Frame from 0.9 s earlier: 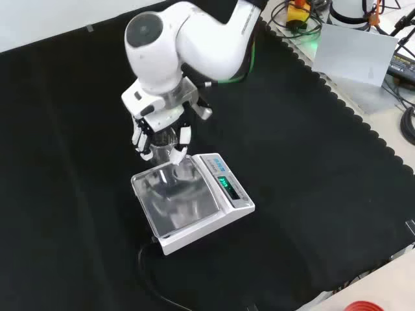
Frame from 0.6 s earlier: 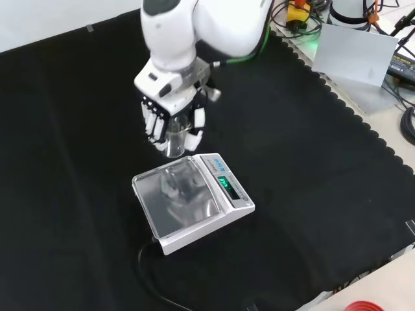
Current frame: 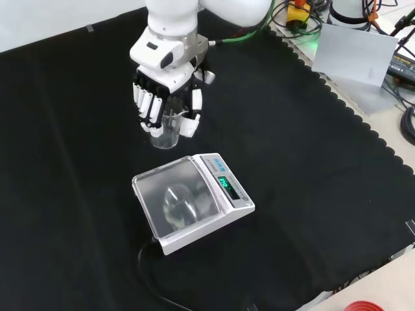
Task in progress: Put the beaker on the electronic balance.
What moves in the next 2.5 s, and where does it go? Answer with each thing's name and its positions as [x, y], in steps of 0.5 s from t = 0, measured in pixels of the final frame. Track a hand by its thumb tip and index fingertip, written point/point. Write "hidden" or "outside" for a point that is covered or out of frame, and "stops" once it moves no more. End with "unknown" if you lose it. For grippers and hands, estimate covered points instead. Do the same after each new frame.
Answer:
clear glass beaker: [167, 126] [177, 142] [182, 157] [184, 165] [187, 172] [189, 179]
white five-fingered robot hand: [185, 134]/[158, 135] [195, 150]/[168, 153] [200, 166]/[173, 170] [204, 173]/[170, 182] [209, 181]/[167, 195] [213, 188]/[164, 207]

